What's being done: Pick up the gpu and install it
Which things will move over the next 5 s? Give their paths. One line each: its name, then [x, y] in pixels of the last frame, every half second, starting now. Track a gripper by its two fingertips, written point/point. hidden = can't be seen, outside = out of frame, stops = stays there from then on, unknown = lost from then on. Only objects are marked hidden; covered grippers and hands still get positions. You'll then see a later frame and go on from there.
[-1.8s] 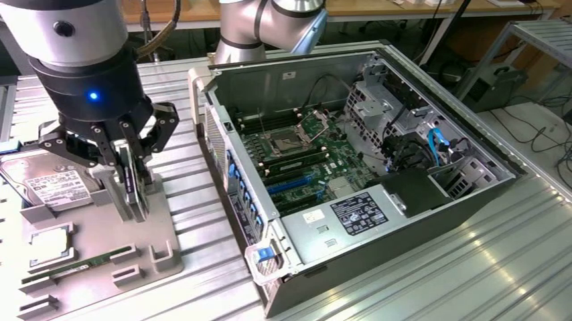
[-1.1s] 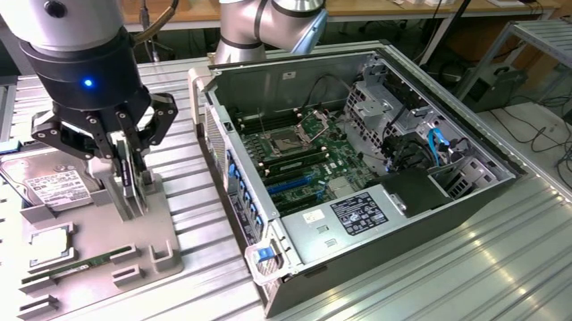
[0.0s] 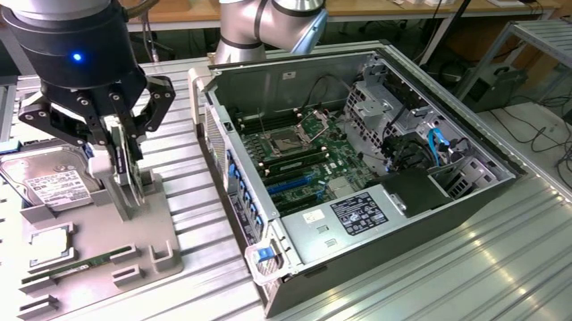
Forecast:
graphics card with black fan: [128, 168] [125, 160] [122, 152] [119, 144] [115, 136] [112, 127] [108, 117] [105, 106] [102, 99] [104, 94] [109, 93]
gripper: [137, 157]/[121, 161] [135, 150]/[118, 154] [132, 141]/[114, 144] [129, 134]/[111, 137] [127, 127]/[108, 130] [123, 117]/[104, 120] [120, 108]/[100, 111] [116, 96]/[95, 99] [114, 88]/[92, 91] stops

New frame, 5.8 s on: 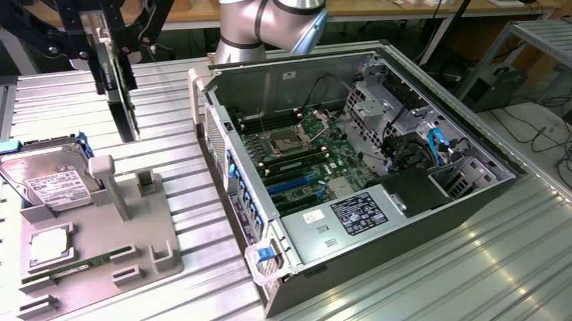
graphics card with black fan: [118, 90] [130, 87] [139, 86] [156, 83] [177, 79] [189, 77] [197, 77] [204, 76] [212, 76] [219, 75] [225, 75]
gripper: [130, 86]/[109, 89] [141, 84]/[121, 88] [152, 83]/[132, 86] [162, 82]/[143, 85] [183, 79]/[165, 82] [196, 78]/[178, 81] [202, 77]/[184, 80] [208, 76]/[191, 79] [215, 75]/[198, 78] [222, 75]/[205, 78] [227, 74]/[211, 77]

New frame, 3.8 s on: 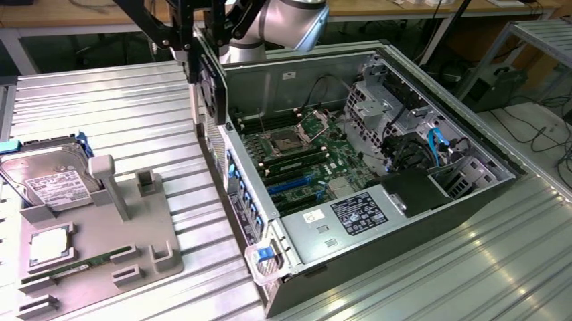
graphics card with black fan: [209, 76] [216, 75] [223, 75] [230, 74] [237, 74] [247, 72] [256, 71] [263, 70] [271, 69] [279, 68] [286, 68]
gripper: [212, 76]/[196, 79] [219, 75]/[203, 78] [225, 74]/[209, 77] [230, 73]/[214, 76] [238, 72]/[222, 75] [247, 71]/[232, 74] [258, 70]/[243, 73] [264, 69]/[250, 72] [273, 68]/[259, 71] [279, 67]/[265, 70] [285, 66]/[272, 69]

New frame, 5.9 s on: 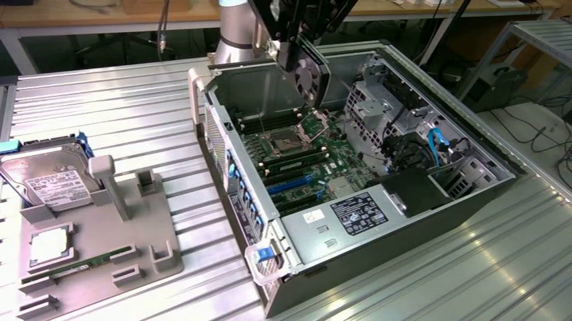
graphics card with black fan: [300, 66] [306, 65] [312, 64] [318, 62] [323, 61] [328, 60] [334, 59] [340, 58] [346, 57] [350, 56] [351, 55]
gripper: [300, 65]/[287, 67] [307, 64]/[294, 66] [315, 63]/[302, 65] [320, 63]/[308, 65] [325, 62]/[313, 65] [330, 62]/[318, 64] [335, 61]/[324, 64] [342, 61]/[331, 63] [349, 60]/[338, 62] [355, 59]/[344, 61] [355, 59]/[344, 61]

